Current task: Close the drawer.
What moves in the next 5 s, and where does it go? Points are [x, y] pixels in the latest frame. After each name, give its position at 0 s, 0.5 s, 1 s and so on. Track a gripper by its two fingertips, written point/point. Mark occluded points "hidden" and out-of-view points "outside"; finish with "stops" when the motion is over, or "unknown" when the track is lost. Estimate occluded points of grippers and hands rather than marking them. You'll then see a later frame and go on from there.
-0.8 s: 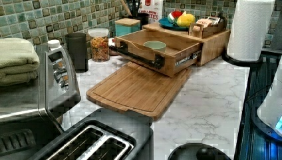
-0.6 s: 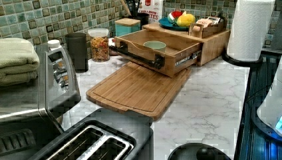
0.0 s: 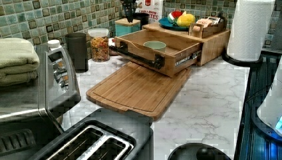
wooden drawer with black handle: [156, 51] [156, 51] [156, 51] [156, 51] [156, 51] [156, 51] [156, 51] [157, 51] [159, 50] [164, 48] [172, 45]
light green bowl: [155, 48] [155, 48] [155, 48] [155, 48] [155, 48] [155, 48] [155, 48] [156, 47] [158, 47] [163, 45] hidden
black robot gripper: [131, 22]/[129, 22] [129, 31]/[126, 31] [124, 41]/[121, 40] [119, 50]/[116, 49] [122, 61]/[120, 60] [123, 66]/[121, 65] [123, 66]/[120, 65] [129, 65]/[126, 64] [134, 63]/[131, 62] [140, 60]/[137, 59] [151, 55]/[148, 55]

